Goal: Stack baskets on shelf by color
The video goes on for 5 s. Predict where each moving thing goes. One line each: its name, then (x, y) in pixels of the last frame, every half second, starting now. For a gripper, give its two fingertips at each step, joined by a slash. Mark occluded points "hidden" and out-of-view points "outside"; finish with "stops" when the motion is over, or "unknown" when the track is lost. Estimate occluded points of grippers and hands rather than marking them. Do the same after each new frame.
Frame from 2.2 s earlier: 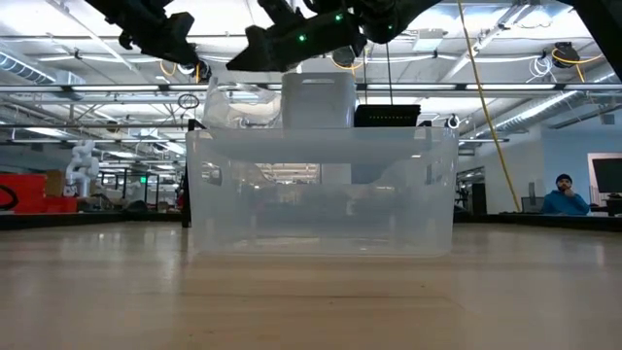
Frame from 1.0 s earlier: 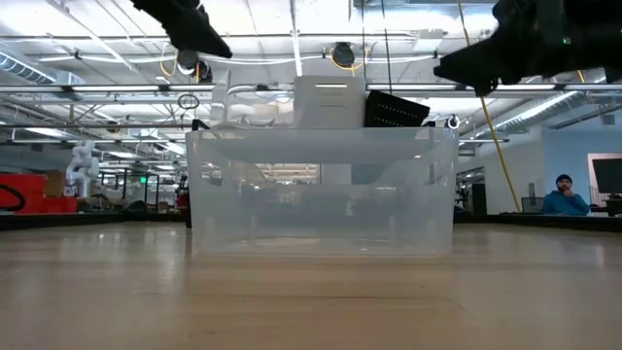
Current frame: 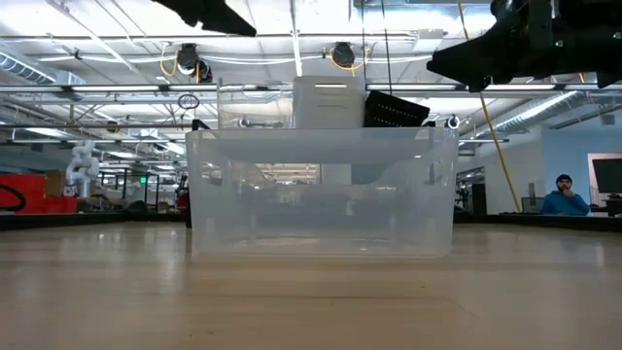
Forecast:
left gripper: (255, 36)/(256, 32) (249, 68)/(250, 64) (242, 95)/(245, 91) (241, 94)/(244, 91) (244, 88)/(247, 85) (244, 90)/(247, 86) (245, 71)/(247, 67) (248, 80)/(250, 76) (258, 85)/(261, 81) (273, 69)/(274, 64) (287, 53)/(288, 48)
right gripper: (427, 68)/(432, 54) (424, 79)/(429, 67) (422, 87)/(426, 77) (422, 88)/(426, 76) (422, 88)/(426, 77) (422, 88)/(426, 77) (422, 87)/(426, 77) (422, 82)/(427, 71) (411, 79)/(417, 69) (392, 79)/(396, 72) (374, 80)/(376, 75)

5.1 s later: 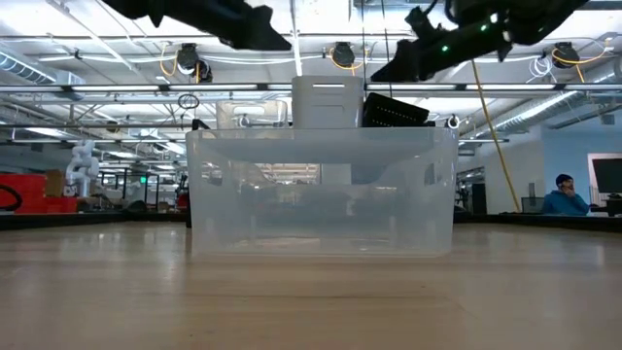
clear plastic bin: (322, 192) (322, 192) (322, 192) (322, 192) (322, 192) (322, 192) (322, 192) (322, 192) (322, 191) (308, 165) (274, 99)
left gripper: (290, 50)/(291, 45) (287, 63)/(288, 59) (290, 77)/(292, 73) (284, 72)/(291, 57) (272, 73)/(280, 43) (287, 78)/(285, 47) (273, 42)/(276, 24) (255, 8)/(265, 4) outside outside outside
right gripper: (370, 80)/(372, 76) (359, 80)/(361, 76) (373, 63)/(374, 59) (393, 56)/(393, 49) (404, 65)/(404, 58) (405, 66)/(406, 58) (415, 48)/(428, 61) (422, 73)/(444, 94) (425, 142)/(437, 145) (434, 160)/(441, 163) outside

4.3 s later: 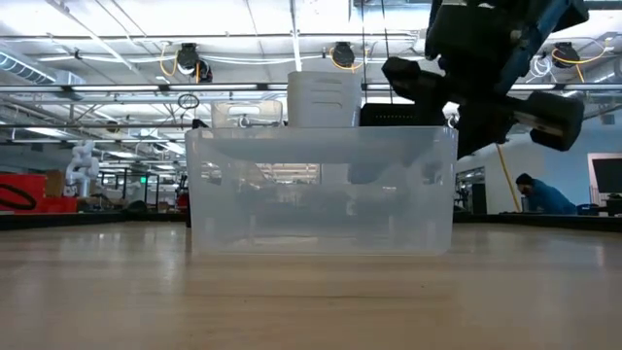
clear plastic bin: (322, 191) (288, 125) (254, 60) (242, 11) (247, 53) (250, 78) (250, 99) (250, 113) stops
left gripper: outside outside outside outside (165, 29)/(176, 0) (166, 40)/(182, 7) (166, 43)/(184, 9) (169, 46)/(184, 11) (182, 47)/(193, 13) (204, 35)/(215, 10) (227, 23)/(238, 8)
right gripper: (434, 160)/(441, 163) outside outside outside (251, 51)/(254, 54) (259, 63)/(261, 67) (262, 65)/(265, 69) (282, 47)/(286, 51) (311, 21)/(315, 26) outside outside

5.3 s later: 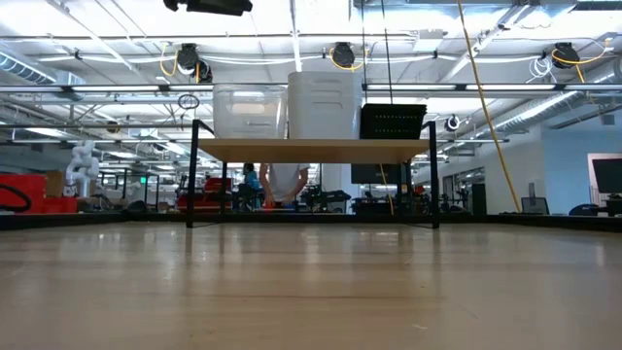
clear plastic bin: hidden (580, 190) (545, 162) hidden hidden (257, 23) (252, 66) (253, 81) (249, 88) stops
left gripper: (240, 16)/(252, 7) (242, 12)/(252, 4) outside outside outside outside (179, 20)/(182, 11) (182, 28)/(185, 0) (183, 28)/(185, 0) (181, 30)/(185, 0) (180, 33)/(186, 0)
right gripper: outside outside (566, 17)/(573, 21) outside outside outside (264, 51)/(267, 56) (268, 58)/(272, 62) (259, 53)/(263, 58) (256, 69)/(260, 72) (260, 59)/(264, 63)

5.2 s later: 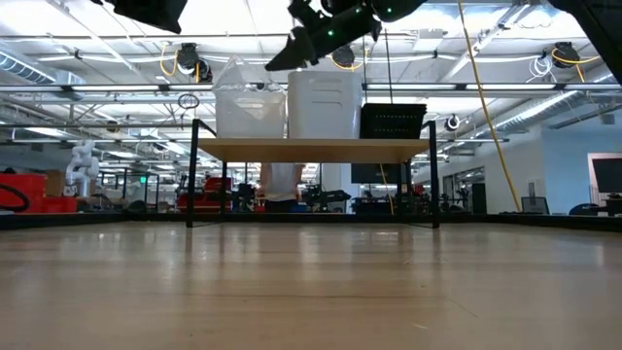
clear plastic bin: (249, 92) (249, 92) (249, 92) (249, 74) (251, 80) (253, 92) (253, 102) (254, 108) stops
left gripper: (180, 33)/(188, 0) (180, 33)/(188, 0) (180, 33)/(188, 0) (180, 33)/(188, 0) (180, 33)/(188, 0) (180, 33)/(188, 0) (180, 33)/(188, 0) (180, 35)/(188, 0) (189, 40)/(195, 11) (211, 43)/(213, 38) (244, 50)/(250, 40)
right gripper: (264, 66)/(268, 70) (259, 70)/(263, 75) (258, 74)/(262, 79) (261, 53)/(264, 57) (263, 54)/(266, 58) (265, 59)/(268, 64) (266, 55)/(270, 59) (266, 52)/(270, 56) outside (391, 44)/(391, 51) (428, 35)/(421, 48)

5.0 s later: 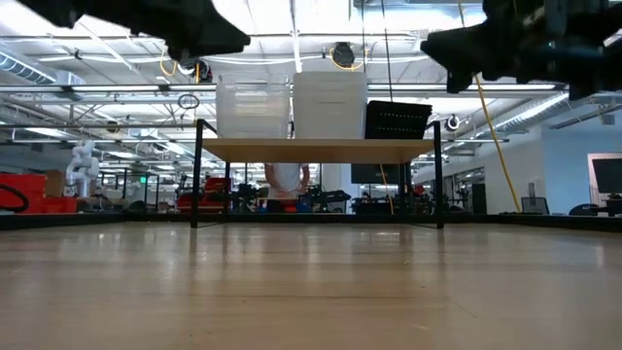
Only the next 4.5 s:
left gripper: (244, 50)/(250, 40) (193, 59)/(197, 45) (168, 80)/(172, 65) (164, 105)/(164, 91) (154, 100)/(153, 88) (139, 74)/(139, 67) (156, 84)/(155, 78) (154, 78)/(154, 72) (158, 94)/(158, 88) (160, 101)/(159, 95)
right gripper: (428, 35)/(421, 48) (478, 37)/(478, 67) (501, 41)/(502, 75) (508, 43)/(507, 76) (506, 47)/(507, 87) (499, 53)/(502, 105) stops

